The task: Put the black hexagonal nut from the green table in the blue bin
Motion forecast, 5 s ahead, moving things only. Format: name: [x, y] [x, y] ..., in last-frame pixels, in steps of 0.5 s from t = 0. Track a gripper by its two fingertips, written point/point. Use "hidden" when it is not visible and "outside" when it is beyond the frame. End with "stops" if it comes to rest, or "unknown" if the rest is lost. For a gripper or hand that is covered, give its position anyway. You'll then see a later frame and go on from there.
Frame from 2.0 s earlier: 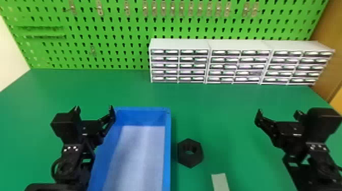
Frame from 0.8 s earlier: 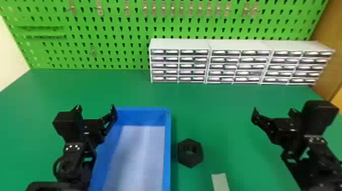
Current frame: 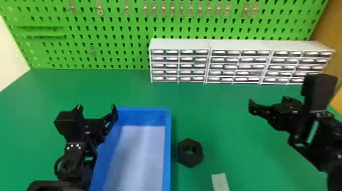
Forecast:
robot's right gripper: [250, 100]/[280, 97] [244, 101]/[271, 96] [239, 107]/[264, 99] [234, 110]/[254, 100] [230, 119]/[247, 108] [225, 124]/[241, 111] [221, 129]/[237, 116] [219, 134]/[235, 121] [212, 138]/[227, 124] [199, 141]/[214, 126] [193, 142]/[207, 126]

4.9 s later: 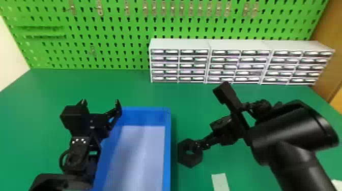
black hexagonal nut: [190, 153] [190, 153] [190, 153] [190, 153] [190, 153] [192, 153] [195, 154] [201, 155] [204, 157] [207, 157] [211, 151]
robot's right gripper: [194, 142]/[209, 127] [189, 144]/[203, 128] [192, 141]/[206, 126] [189, 146]/[204, 131] [188, 149]/[202, 135] [184, 150]/[198, 134] [188, 155]/[201, 139] [192, 154]/[202, 144] [202, 152]/[206, 147] [204, 151]/[208, 147] [208, 146]/[211, 143]

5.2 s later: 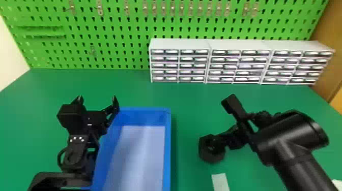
black hexagonal nut: [212, 149] [215, 127] [212, 110] [199, 108] [181, 117] [164, 130] [151, 142] [143, 154] [139, 168] [139, 180] [139, 180]
robot's right gripper: [210, 143]/[214, 140] [219, 116]/[223, 113] [212, 101]/[216, 99] [198, 99]/[202, 96] [179, 109]/[183, 106] [161, 121]/[165, 118] [150, 132]/[153, 128] [140, 143]/[143, 139] [138, 147]/[145, 138] [144, 144]/[156, 131] [165, 122]/[177, 113]

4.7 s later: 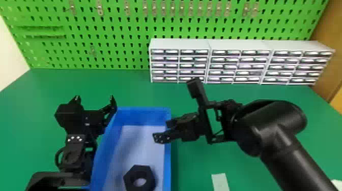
robot's left gripper: [79, 97]/[111, 96] [79, 98]/[111, 97] [79, 98]/[111, 97] [81, 99]/[112, 98] [81, 99]/[113, 99] [81, 99]/[113, 99] [82, 100]/[114, 100] [87, 101]/[118, 101] [88, 102]/[119, 102] [86, 105]/[117, 104] [78, 106]/[110, 105]
robot's right gripper: [151, 137]/[163, 125] [176, 112]/[188, 104] [200, 94]/[215, 88] [215, 85]/[232, 82] [222, 89]/[241, 89] [218, 99]/[239, 98] [224, 107]/[249, 106] [216, 111]/[242, 107] [218, 111]/[243, 111] [222, 110]/[248, 111] [229, 109]/[255, 111]

